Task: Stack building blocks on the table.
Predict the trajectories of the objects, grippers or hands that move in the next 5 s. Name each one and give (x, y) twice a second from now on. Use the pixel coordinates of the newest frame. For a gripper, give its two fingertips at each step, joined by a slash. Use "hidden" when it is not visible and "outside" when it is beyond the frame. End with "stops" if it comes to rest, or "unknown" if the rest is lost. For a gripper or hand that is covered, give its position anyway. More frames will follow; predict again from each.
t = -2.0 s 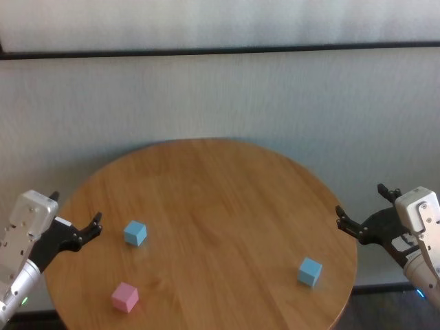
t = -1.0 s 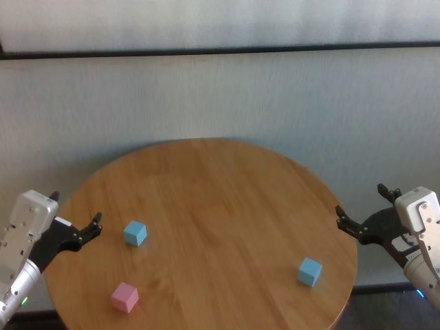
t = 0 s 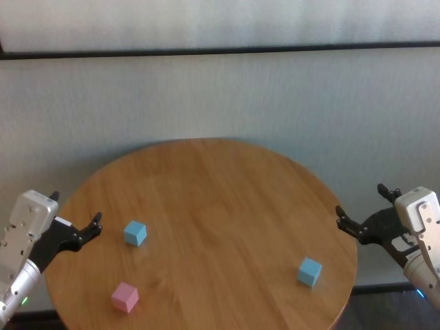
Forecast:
robot's left gripper: (57, 188)/(96, 208) (60, 192)/(99, 213) (67, 212)/(103, 235) (80, 235)/(113, 258) (96, 251)/(130, 273) (105, 272)/(140, 294) (109, 279)/(144, 300) (109, 275)/(144, 297) (108, 273)/(142, 294) (106, 270)/(140, 290) (106, 270)/(140, 288)

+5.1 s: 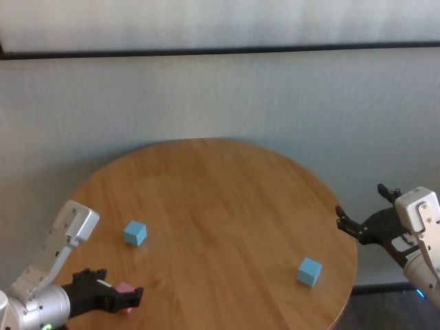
pink cube: (125, 298) (125, 298) (125, 297) (125, 297) (123, 295) (121, 294) (119, 291) (123, 284) (147, 274) (175, 270) (188, 276)
robot's left gripper: (107, 270)/(140, 288) (109, 270)/(142, 289) (109, 272)/(142, 292) (106, 274)/(139, 294) (102, 274)/(134, 295) (103, 275)/(133, 294) (109, 278)/(129, 291) (118, 274)/(131, 284) (144, 262)/(155, 273) (172, 259)/(183, 270) (188, 264)/(198, 276)

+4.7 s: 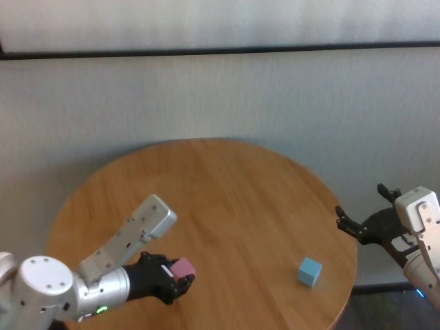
pink cube: (182, 272) (192, 278) (197, 278) stops
robot's left gripper: (180, 261)/(190, 273) (192, 266)/(202, 277) (197, 266)/(207, 278) (194, 263)/(209, 280) (187, 255)/(210, 281) (158, 223)/(189, 245) (98, 184)/(136, 195) (70, 174)/(112, 181) (72, 174)/(114, 182) stops
robot's right gripper: (338, 207)/(376, 188) (338, 207)/(376, 188) (338, 207)/(376, 188) (338, 207)/(376, 188) (338, 207)/(376, 188) (338, 207)/(376, 188) (338, 207)/(376, 188) (336, 210)/(373, 191) (323, 234)/(357, 211) (313, 263)/(344, 238) (306, 273)/(335, 248)

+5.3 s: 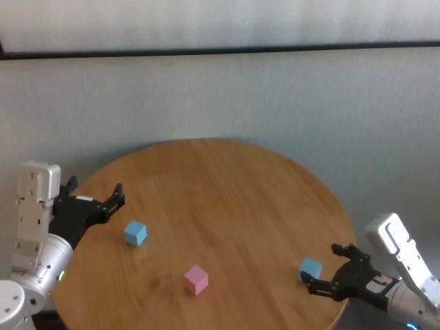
blue cube: (309, 272) (309, 272) (309, 272) (309, 272) (309, 272) (311, 271) (312, 269) (298, 258) (260, 245) (217, 246) (198, 263)
robot's right gripper: (302, 275)/(331, 251) (298, 276)/(326, 253) (294, 276)/(322, 254) (292, 276)/(319, 255) (292, 276)/(318, 255) (294, 274)/(315, 257) (298, 270)/(311, 260) (287, 259)/(297, 251) (246, 245)/(255, 235) (204, 249)/(212, 238) (184, 264)/(193, 252)

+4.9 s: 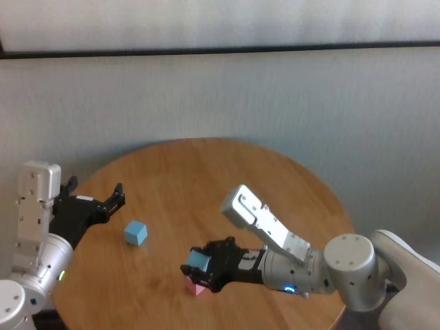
robot's right gripper: (186, 261)/(194, 249) (183, 266)/(191, 254) (181, 271)/(190, 259) (180, 277)/(189, 265) (180, 278)/(189, 266) (180, 277)/(188, 266) (179, 275)/(188, 264) (178, 275)/(187, 263) (178, 275)/(187, 263) (175, 278)/(189, 260) (171, 270)/(193, 243)

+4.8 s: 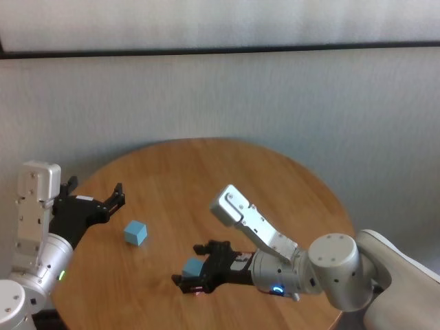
robot's left gripper: (74, 175)/(116, 183) (74, 175)/(116, 183) (74, 175)/(116, 183) (84, 181)/(125, 189) (112, 201)/(150, 210) (108, 204)/(146, 214) (101, 198)/(139, 211) (99, 200)/(135, 212) (107, 205)/(142, 215) (112, 209)/(146, 221) (114, 211)/(147, 223)
robot's right gripper: (172, 276)/(191, 252) (175, 242)/(202, 216) (214, 186)/(247, 172) (232, 176)/(266, 165) (229, 176)/(262, 165) stops

